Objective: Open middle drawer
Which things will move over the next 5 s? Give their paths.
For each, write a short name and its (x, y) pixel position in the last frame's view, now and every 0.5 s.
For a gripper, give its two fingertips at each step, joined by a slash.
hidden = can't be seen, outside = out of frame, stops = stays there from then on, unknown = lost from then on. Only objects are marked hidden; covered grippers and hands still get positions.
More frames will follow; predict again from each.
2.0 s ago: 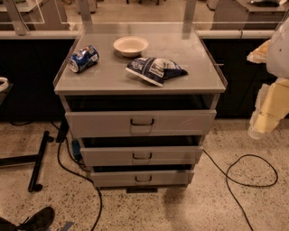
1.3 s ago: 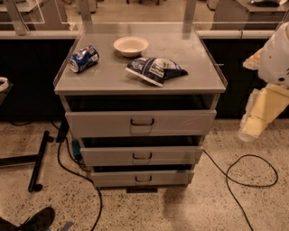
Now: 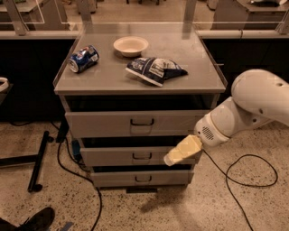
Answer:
robot gripper: (167, 162)/(198, 132) (160, 166)/(190, 144) (153, 171)/(183, 156) (149, 172)/(176, 157) (149, 172)/(176, 157) (147, 163)/(170, 150) (146, 154)/(164, 144) (143, 148)/(162, 139) (142, 147)/(161, 140) (141, 148)/(161, 142) (142, 148)/(162, 142)

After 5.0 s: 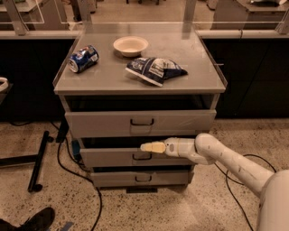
gray drawer with black handle: (142, 153) (142, 156) (142, 159) (142, 162) (142, 164) (142, 166) (142, 167) (142, 171) (142, 174) (142, 176) (142, 177)
robot gripper: (142, 148)/(162, 142) (144, 155)/(165, 147) (147, 162)/(168, 152) (149, 168)/(171, 156) (151, 173)/(172, 157) (153, 178)/(172, 157) (156, 181)/(173, 159) (161, 188)/(176, 167) (166, 194)/(178, 173) (170, 198)/(180, 176) (172, 201)/(180, 179)

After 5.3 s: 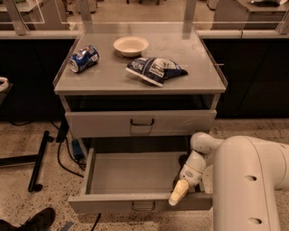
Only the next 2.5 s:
gray drawer with black handle: (142, 178) (142, 180) (142, 182) (143, 184) (143, 187) (143, 189)
robot gripper: (173, 203)/(180, 180) (173, 207)/(181, 184) (174, 210)/(181, 187) (175, 215)/(182, 191) (178, 220)/(185, 195) (181, 225)/(188, 199)

